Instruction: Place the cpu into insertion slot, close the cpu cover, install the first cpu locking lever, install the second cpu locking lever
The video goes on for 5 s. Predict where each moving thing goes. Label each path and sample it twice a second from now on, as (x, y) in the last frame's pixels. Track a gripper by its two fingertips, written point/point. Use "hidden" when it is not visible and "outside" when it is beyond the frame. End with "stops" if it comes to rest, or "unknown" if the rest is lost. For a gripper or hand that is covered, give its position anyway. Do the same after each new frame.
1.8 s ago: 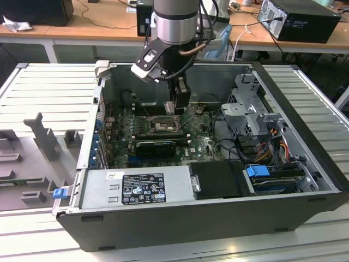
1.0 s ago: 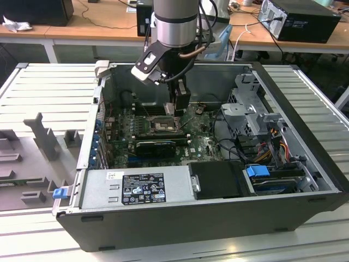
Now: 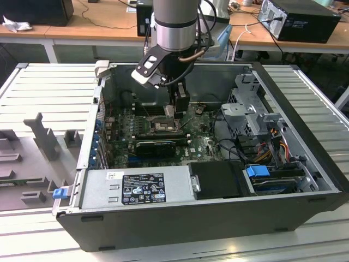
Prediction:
silver square CPU: (173, 111) (173, 113) (173, 114) (173, 115) (172, 116) (171, 116) (170, 118) (169, 120) (168, 122) stops
gripper: (178, 119)/(174, 107) (178, 120)/(174, 108) (177, 122)/(174, 111) (177, 123)/(173, 111) (176, 124)/(173, 112) (174, 125)/(172, 113) (173, 127)/(171, 115) (172, 129)/(171, 117) (171, 131)/(170, 119) (169, 131)/(168, 120) (168, 130)/(166, 119)

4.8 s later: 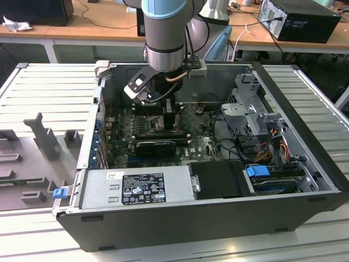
gripper: (168, 130)/(167, 119) (167, 130)/(166, 119) (166, 131)/(165, 120) (166, 131)/(164, 120) (166, 132)/(164, 121) (166, 132)/(164, 121) (166, 132)/(164, 119) (166, 132)/(164, 119) (166, 130)/(164, 117) (165, 127)/(165, 121) (165, 123)/(165, 123)

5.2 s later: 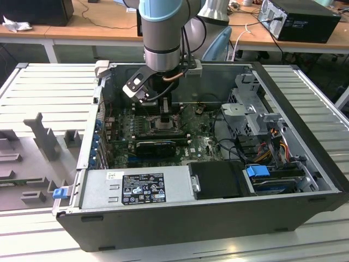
gripper: (165, 123)/(165, 123) (165, 122)/(165, 122) (165, 121)/(165, 121) (165, 120)/(165, 120) (167, 120)/(167, 120) (168, 120)/(168, 120) (168, 119)/(168, 119) (168, 117)/(168, 117) (170, 117)/(170, 117) (172, 116)/(172, 116) (172, 114)/(172, 114)

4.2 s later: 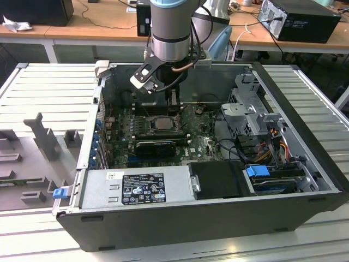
gripper: (172, 117)/(172, 117) (172, 115)/(172, 115) (172, 114)/(172, 114) (172, 113)/(172, 113) (172, 113)/(172, 113) (173, 113)/(173, 113) (174, 113)/(174, 113) (175, 113)/(175, 113) (175, 111)/(175, 111) stops

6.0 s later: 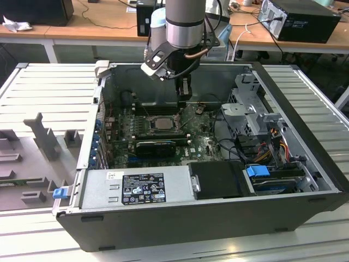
gripper: (181, 108)/(181, 108) (182, 108)/(182, 108) (183, 108)/(183, 108) (184, 108)/(184, 108) (186, 108)/(186, 108) (187, 108)/(187, 108) (188, 108)/(188, 108) (190, 108)/(190, 108) (191, 109)/(191, 108) (197, 109)/(197, 109) (200, 111)/(200, 111)

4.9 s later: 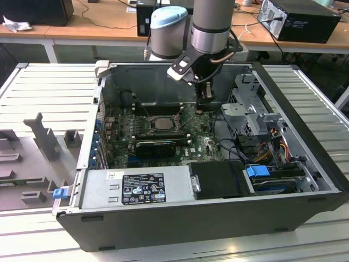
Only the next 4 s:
gripper: (200, 111)/(200, 111) (198, 112)/(198, 112) (196, 113)/(196, 113) (196, 113)/(195, 113) (195, 113)/(195, 113) (195, 113)/(195, 113) (194, 113)/(194, 113) stops

